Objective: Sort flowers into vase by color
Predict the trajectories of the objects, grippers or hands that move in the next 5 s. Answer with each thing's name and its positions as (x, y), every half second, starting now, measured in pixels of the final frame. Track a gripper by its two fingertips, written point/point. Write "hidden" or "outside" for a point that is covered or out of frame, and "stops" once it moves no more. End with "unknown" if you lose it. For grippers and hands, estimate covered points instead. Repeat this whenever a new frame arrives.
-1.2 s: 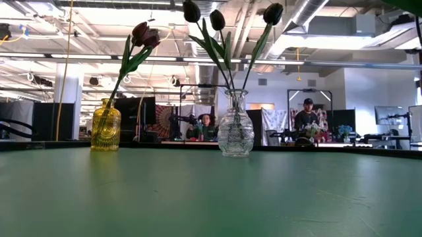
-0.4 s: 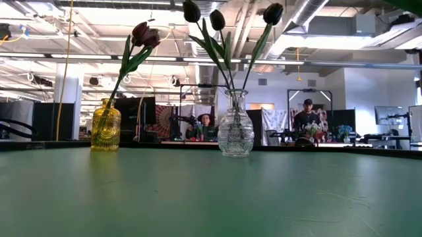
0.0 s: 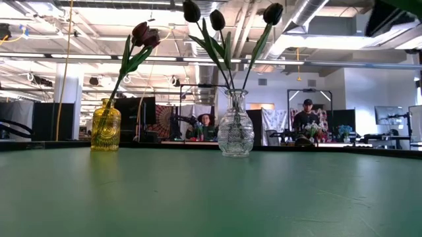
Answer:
robot's left gripper: outside outside outside (92, 14)/(86, 7) (102, 23)/(96, 15) (105, 27)/(99, 19) (107, 34)/(100, 26) (106, 31)/(99, 23) (106, 34)/(98, 26) (108, 44)/(102, 37) (105, 66)/(99, 61)
robot's right gripper: (369, 35)/(369, 38) (325, 38)/(325, 39) (328, 32)/(328, 32) (334, 53)/(334, 53) (332, 44)/(332, 44) (324, 72)/(324, 72) (326, 69)/(326, 70) (323, 72)/(323, 72) stops

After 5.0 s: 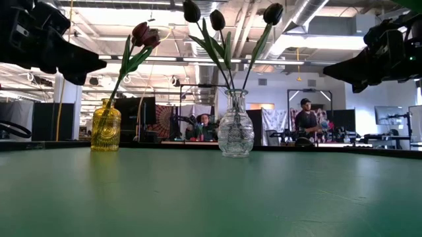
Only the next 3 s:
robot's left gripper: (105, 66)/(99, 61) (103, 65)/(95, 59) (103, 65)/(95, 59) (106, 56)/(99, 49) (108, 39)/(101, 32) (104, 67)/(97, 63) (104, 67)/(97, 63)

